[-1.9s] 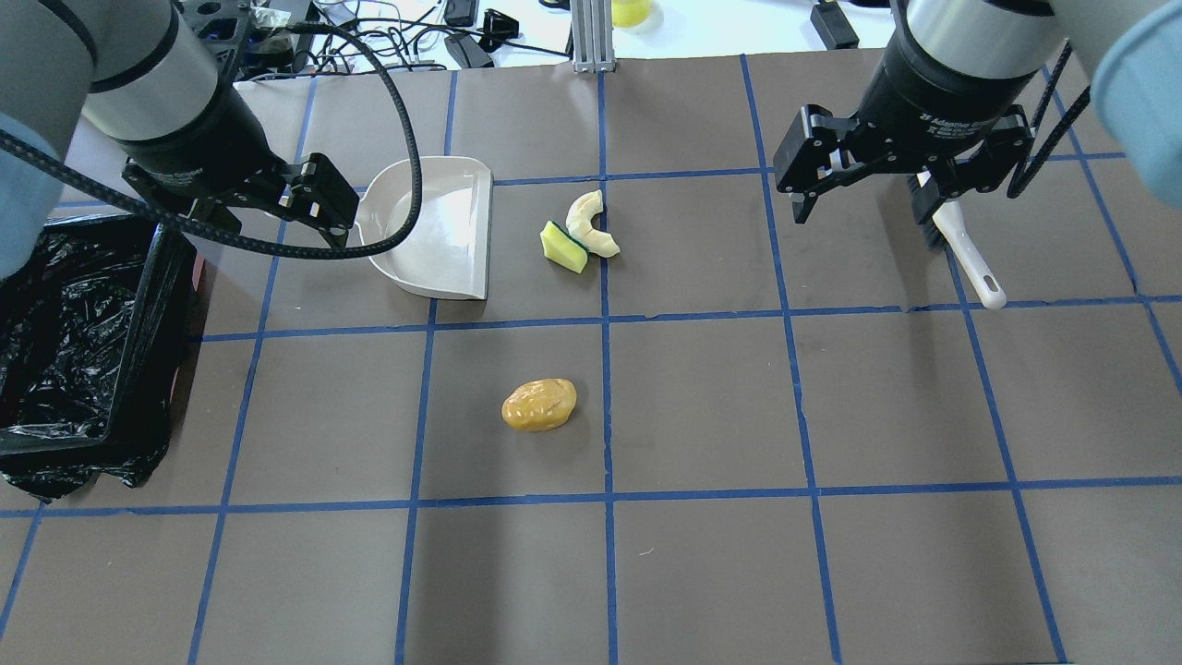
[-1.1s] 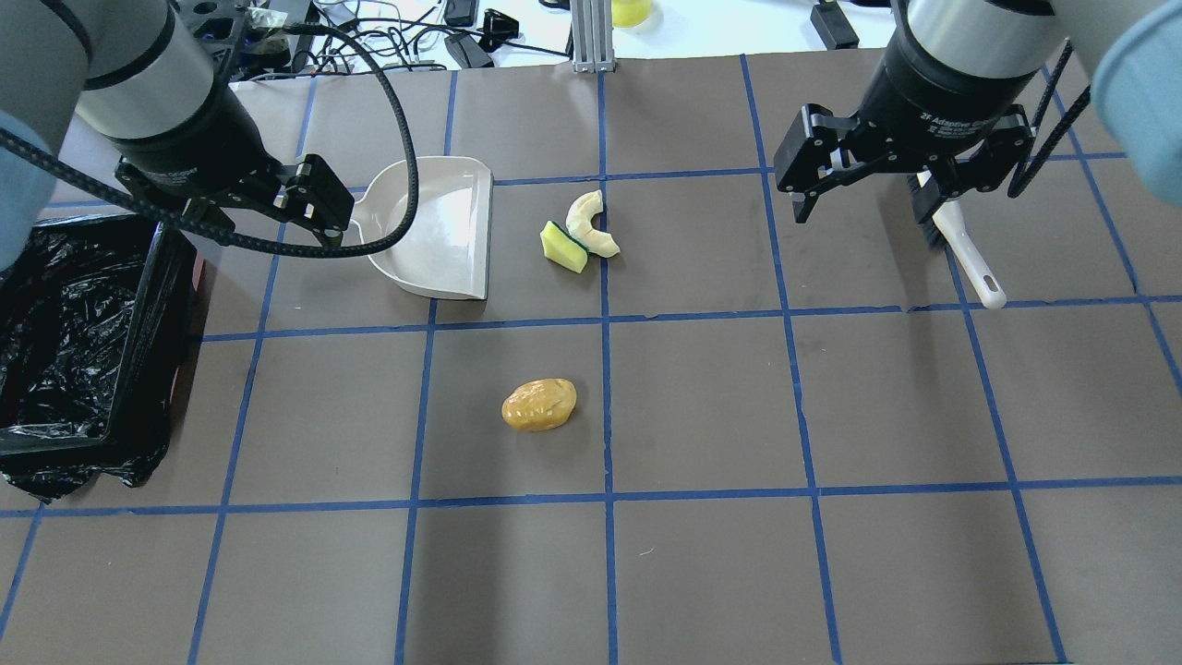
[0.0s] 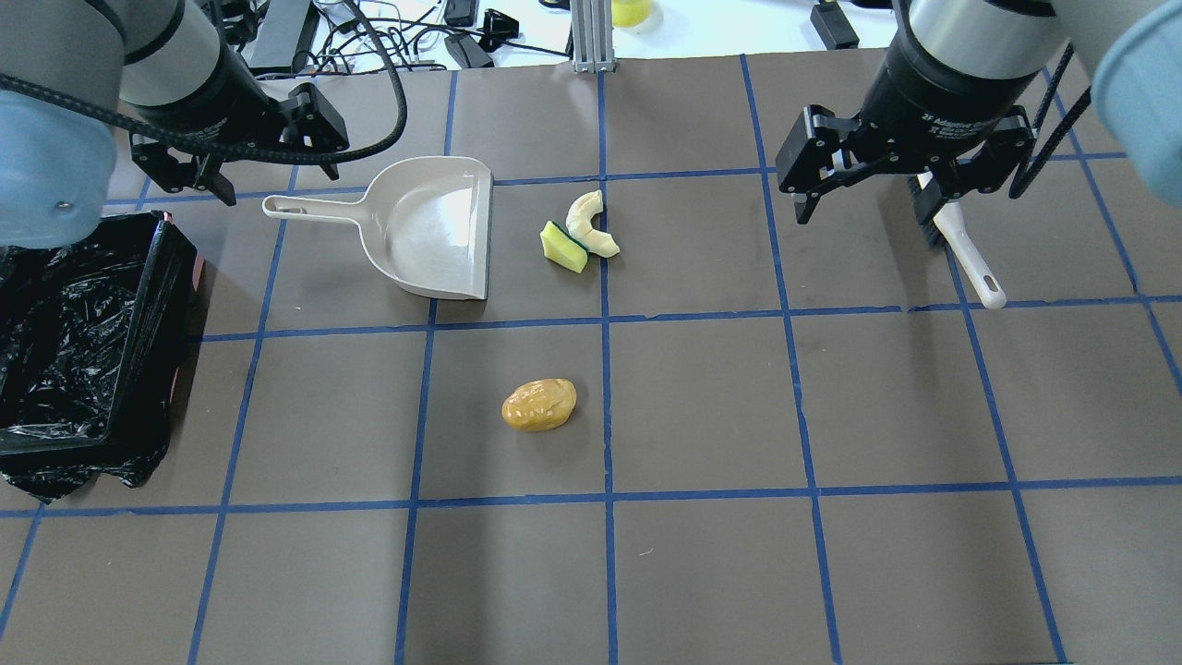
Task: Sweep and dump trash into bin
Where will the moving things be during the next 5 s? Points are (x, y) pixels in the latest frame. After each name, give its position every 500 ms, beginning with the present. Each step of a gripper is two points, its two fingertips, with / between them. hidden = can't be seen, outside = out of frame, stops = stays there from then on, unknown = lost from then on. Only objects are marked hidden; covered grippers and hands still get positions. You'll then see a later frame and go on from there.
robot's left gripper: (238, 196)/(332, 174) (244, 190)/(318, 146) (244, 207)/(303, 154) (267, 204)/(302, 146) (290, 205)/(313, 148) (294, 215)/(316, 161) (299, 215)/(319, 163) (299, 212)/(316, 159) (296, 210)/(312, 156) (302, 231)/(316, 181) (308, 239)/(320, 191)
robot's right gripper: (804, 214)/(913, 216) (805, 217)/(914, 218) (809, 220)/(918, 221) (792, 236)/(891, 238) (855, 247)/(942, 245) (953, 259)/(1030, 250) (970, 281)/(1038, 272) (958, 290)/(1025, 285) (956, 290)/(1016, 286) (957, 288)/(1011, 284) (964, 289)/(1000, 286)

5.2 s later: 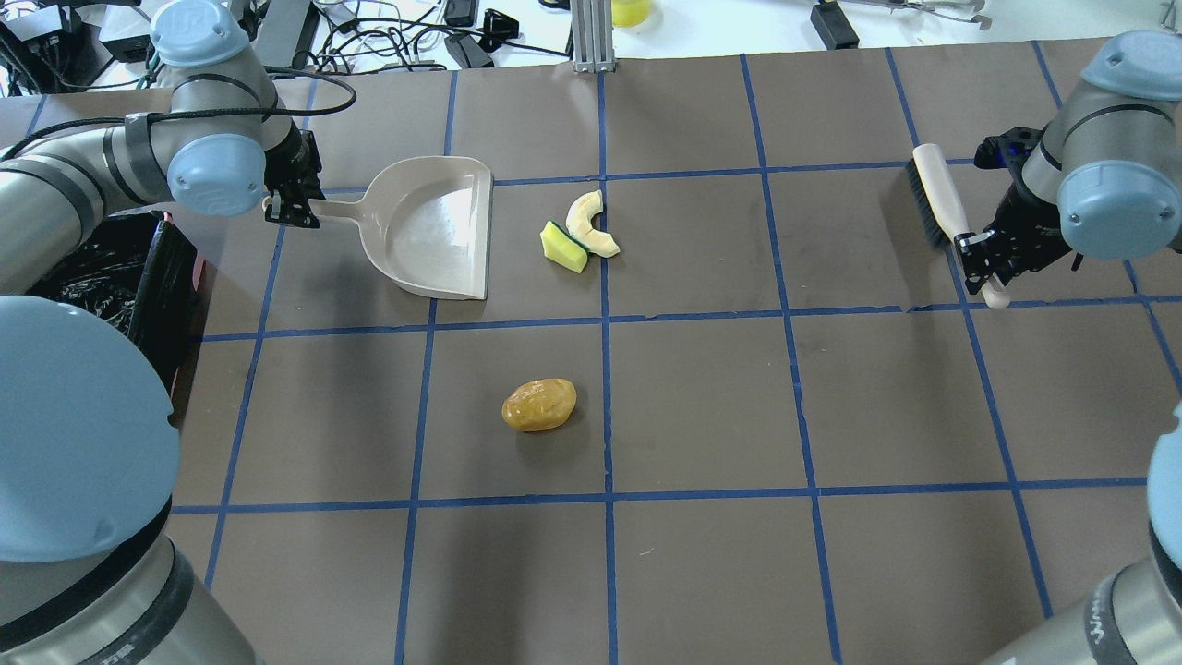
white hand brush with black bristles: (955, 222) (947, 212) (887, 212) (806, 231) (678, 264) (616, 265) (539, 263) (462, 264) (409, 267) (391, 268) (416, 260)
robot's left gripper: (312, 233)/(321, 200) (306, 215)/(311, 196) (293, 216)/(298, 197) stops
robot's right gripper: (972, 289)/(991, 288) (969, 282)/(988, 281) (900, 278)/(920, 274) (782, 310)/(803, 309) (656, 340)/(676, 342) (581, 333)/(601, 335) (524, 330)/(543, 332) (457, 335)/(476, 337) (394, 339)/(413, 342) (371, 339)/(392, 343) (401, 334)/(423, 337)

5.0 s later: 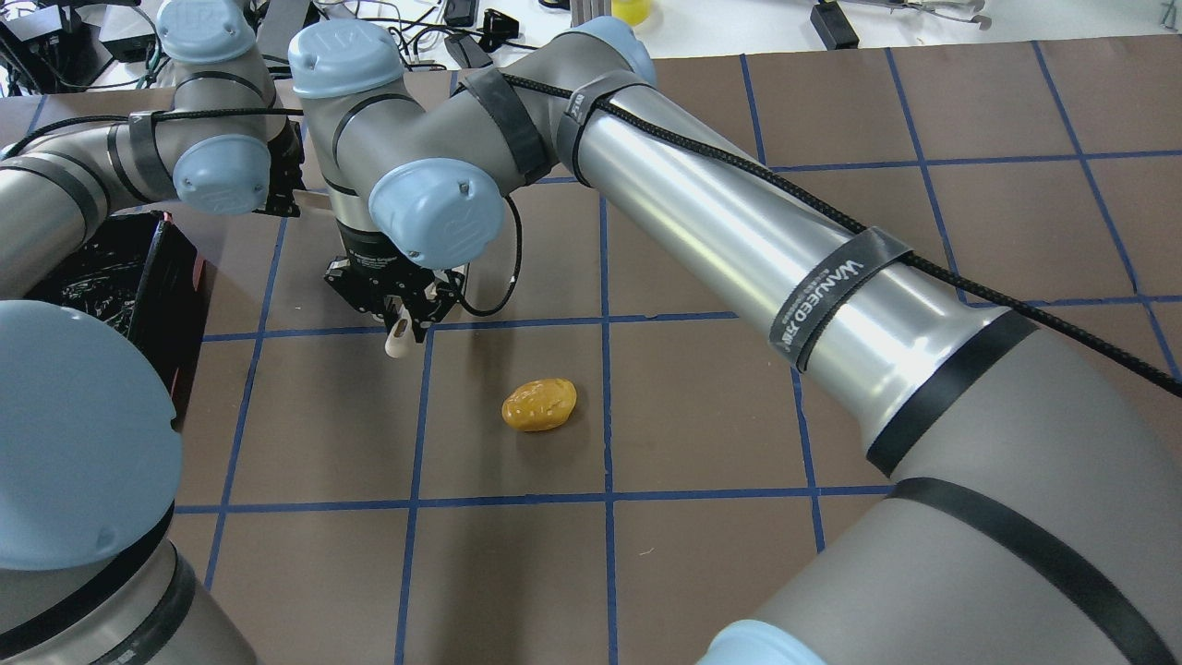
beige dustpan: (393, 225) (383, 247) (383, 287) (384, 322) (385, 333) (386, 345) (386, 347) (388, 346) (387, 344) (386, 338) (391, 326)
white hand brush with black bristles: (410, 257) (500, 304) (559, 385) (597, 454) (583, 474) (569, 494) (526, 461) (479, 421) (447, 393) (447, 370) (491, 333)
yellow-green sponge piece: hidden (382, 233) (380, 272) (379, 308) (380, 320) (380, 331) (380, 334) hidden hidden hidden hidden
pale curved peel piece: hidden (434, 227) (435, 264) (436, 298) (434, 308) (433, 319) hidden hidden hidden hidden hidden
robot's left gripper: (295, 217)/(299, 198) (284, 227)/(290, 207) (271, 265)/(279, 245) (272, 313)/(280, 292) (271, 336)/(279, 315) (273, 341)/(280, 320) (275, 339)/(282, 318) (277, 338)/(284, 317) (277, 336)/(284, 315) (275, 328)/(282, 307) (280, 319)/(286, 298)
robot's right gripper: (396, 335)/(418, 338) (496, 372)/(520, 374) (591, 469)/(615, 469) (604, 524)/(628, 526) (576, 560)/(599, 566) (536, 565)/(557, 572) (492, 526)/(512, 533) (441, 483)/(461, 489) (404, 454)/(423, 460) (400, 443)/(419, 447) (466, 410)/(487, 411)

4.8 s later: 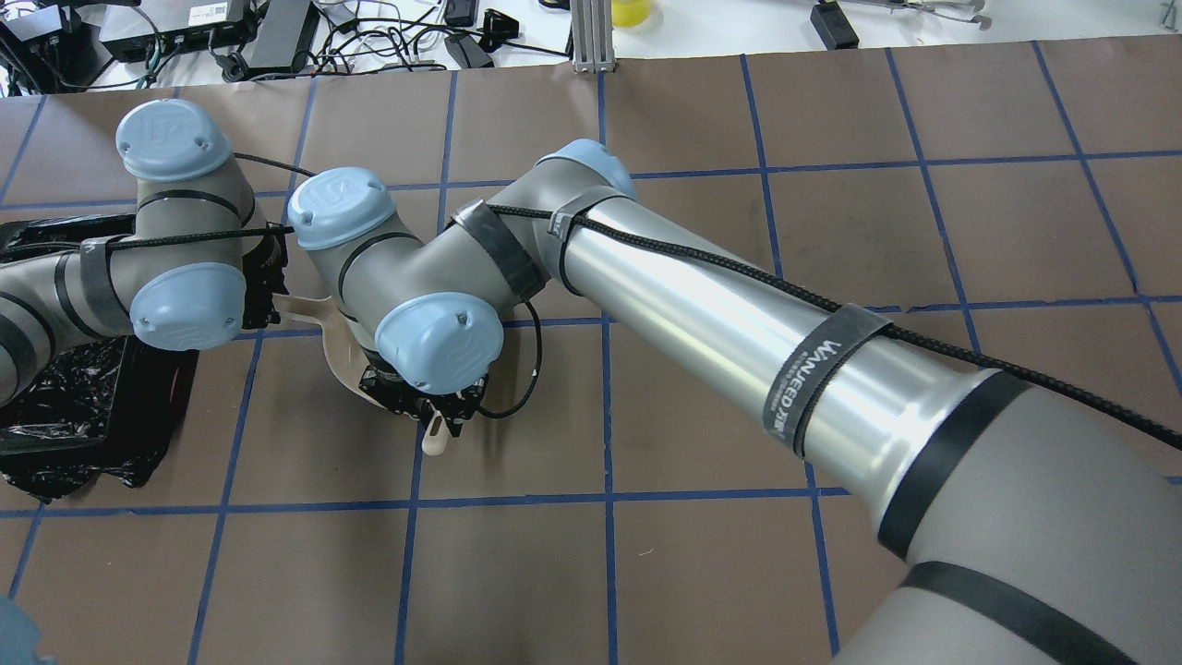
beige dustpan: (386, 332) (399, 312) (386, 263) (281, 229) (170, 241) (73, 288) (19, 307) (1, 303) (0, 283) (0, 266) (0, 244)
white hand brush with black bristles: (464, 355) (542, 291) (697, 222) (869, 186) (953, 190) (951, 204) (958, 213) (963, 223) (960, 227) stops
yellow-green sponge piece: hidden (384, 290) (369, 244) (262, 206) (155, 208) (60, 246) (13, 274) hidden (4, 264) (4, 249) (14, 256)
pale curved peel piece: hidden (436, 270) (425, 220) (325, 184) (220, 195) (129, 240) (65, 269) (35, 276) (31, 253) (25, 243) (61, 263)
orange-yellow potato-like lump: hidden (428, 310) (414, 265) (303, 232) (185, 251) (77, 300) (16, 324) (0, 323) (0, 320) (20, 351) (44, 375)
robot's left gripper: (275, 322)/(282, 300) (289, 308)/(295, 286) (262, 253)/(268, 230) (160, 221)/(168, 197) (48, 221)/(60, 197) outside outside outside outside outside outside
robot's right gripper: (437, 429)/(457, 430) (556, 364)/(578, 363) (737, 291)/(760, 289) (896, 245)/(917, 243) (978, 256)/(999, 253) (976, 272)/(996, 269) (977, 276)/(998, 274) (985, 291)/(1005, 289) (981, 295)/(1001, 293) stops

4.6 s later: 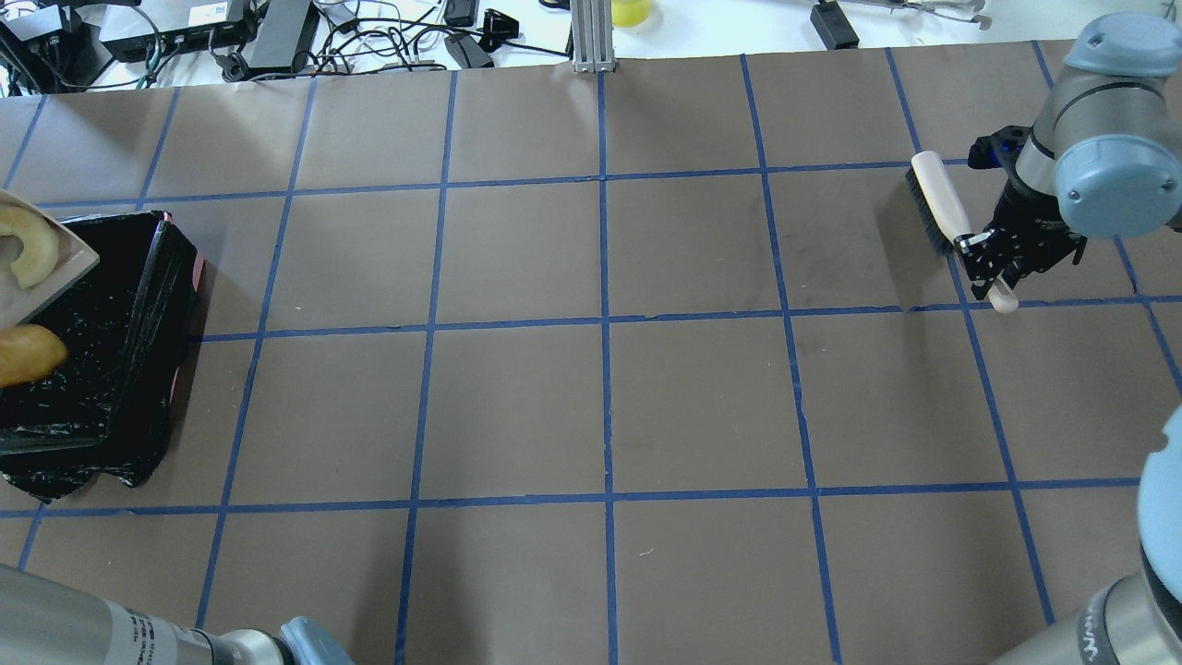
beige dustpan: (0, 264) (0, 242) (0, 220) (7, 205) (20, 197) (69, 199) (195, 198) (306, 192) (371, 188) (388, 199) (397, 216)
yellow-green sponge piece: (4, 248) (16, 256) (27, 265) (50, 276) (83, 289) (96, 294) stops
pale curved peel piece: (24, 242) (65, 265) (106, 288) (124, 305) (121, 317) stops
orange-yellow potato-like lump: (22, 355) (47, 377) (71, 399) (83, 410) (83, 410) (83, 410) (83, 410) (83, 410) (83, 410) hidden hidden
robot's left gripper: outside outside outside outside outside outside (62, 132)/(80, 110) (188, 167)/(197, 144) (260, 185)/(266, 164) (285, 196)/(290, 176) (296, 214)/(302, 195)
robot's right gripper: (977, 295)/(998, 293) (975, 297)/(995, 295) (973, 296)/(997, 294) (962, 293)/(1012, 288) (967, 279)/(1022, 274) (981, 195)/(1061, 184) (896, 178)/(997, 168) (835, 203)/(940, 205) (831, 177)/(939, 181) (803, 157)/(906, 165) (812, 164)/(915, 166)

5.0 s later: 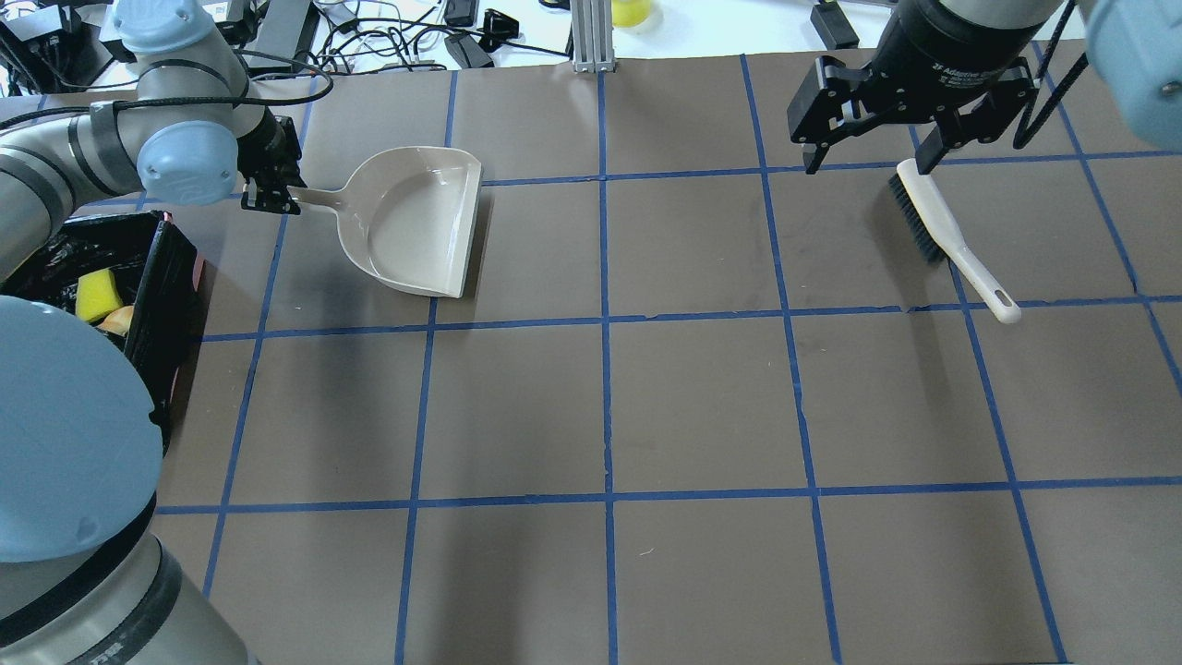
robot's left gripper: (296, 213)/(301, 194) (306, 220)/(312, 202) (309, 223)/(315, 205) (310, 221)/(315, 203) (310, 223)/(315, 205) (309, 226)/(314, 207) (302, 230)/(312, 194) (280, 203)/(295, 156) (252, 180)/(292, 133) (278, 173)/(348, 134) (316, 196)/(393, 165)

